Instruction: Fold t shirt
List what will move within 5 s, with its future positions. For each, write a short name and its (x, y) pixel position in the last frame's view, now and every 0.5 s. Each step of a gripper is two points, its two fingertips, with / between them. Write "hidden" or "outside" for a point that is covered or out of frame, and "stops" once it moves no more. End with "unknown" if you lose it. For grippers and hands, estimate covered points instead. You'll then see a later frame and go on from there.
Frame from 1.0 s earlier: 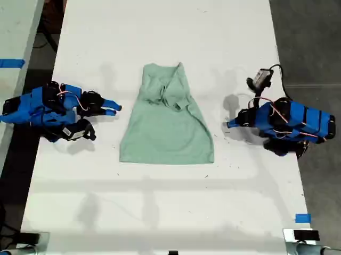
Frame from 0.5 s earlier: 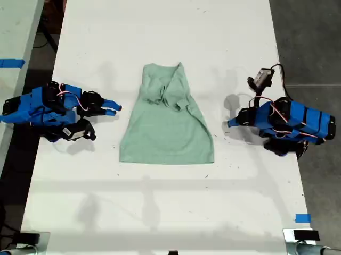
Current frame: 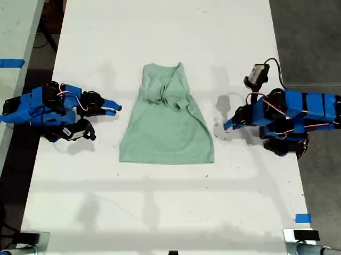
robot's right gripper: (233, 127)/(227, 126) (222, 134)/(212, 134) (215, 137)/(207, 138) (215, 137)/(215, 137) (203, 132)/(202, 132) (186, 136)/(185, 136) (182, 138)/(168, 141) (219, 126)/(209, 127) (233, 135)/(229, 135) (232, 127)/(231, 127) (232, 124)/(231, 124)

